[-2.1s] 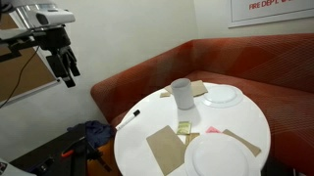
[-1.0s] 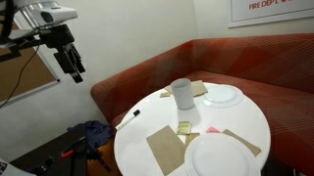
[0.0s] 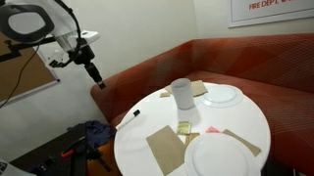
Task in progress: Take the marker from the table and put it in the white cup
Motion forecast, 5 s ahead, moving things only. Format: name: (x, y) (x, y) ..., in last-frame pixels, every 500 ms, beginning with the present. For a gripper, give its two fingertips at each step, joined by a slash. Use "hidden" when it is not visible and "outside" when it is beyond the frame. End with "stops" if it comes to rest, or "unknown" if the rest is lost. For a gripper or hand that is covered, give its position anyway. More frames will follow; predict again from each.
white marker with black cap: (128, 120) (128, 120) (128, 120) (128, 120) (128, 120) (128, 120) (128, 119) (131, 112) (135, 99) (139, 88) (142, 78)
gripper: (104, 88)/(99, 81) (115, 99)/(108, 92) (119, 112)/(112, 105) (121, 119)/(114, 112) (126, 121)/(118, 113) (130, 123)/(123, 118) (130, 121)/(128, 119) (133, 114)/(131, 112) (137, 101)/(136, 99) (141, 90)/(139, 88) (143, 78)/(142, 77)

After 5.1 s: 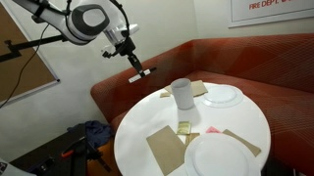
white marker with black cap: (142, 75) (145, 70) (148, 66) (155, 61) (160, 54) (156, 48) (156, 50) (162, 52) (167, 56) (172, 61) (176, 67)
gripper: (144, 76)/(143, 75) (148, 67)/(147, 67) (149, 68)/(148, 67) (156, 63)/(155, 62) (161, 56)/(161, 56) (155, 51)/(157, 51) (155, 54)/(157, 53) (161, 55)/(164, 53) (167, 60)/(170, 58) (172, 65)/(174, 63) (176, 69)/(178, 68)

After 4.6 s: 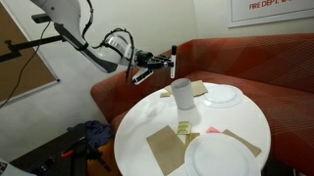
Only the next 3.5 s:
white marker with black cap: (173, 62) (177, 68) (180, 73) (182, 83) (184, 92) stops
gripper: (173, 65)/(175, 64) (177, 71)/(179, 69) (179, 76)/(182, 74) (176, 78)/(184, 72) (176, 77)/(184, 71) (176, 70)/(185, 64) (175, 45)/(185, 41) (169, 18)/(181, 17)

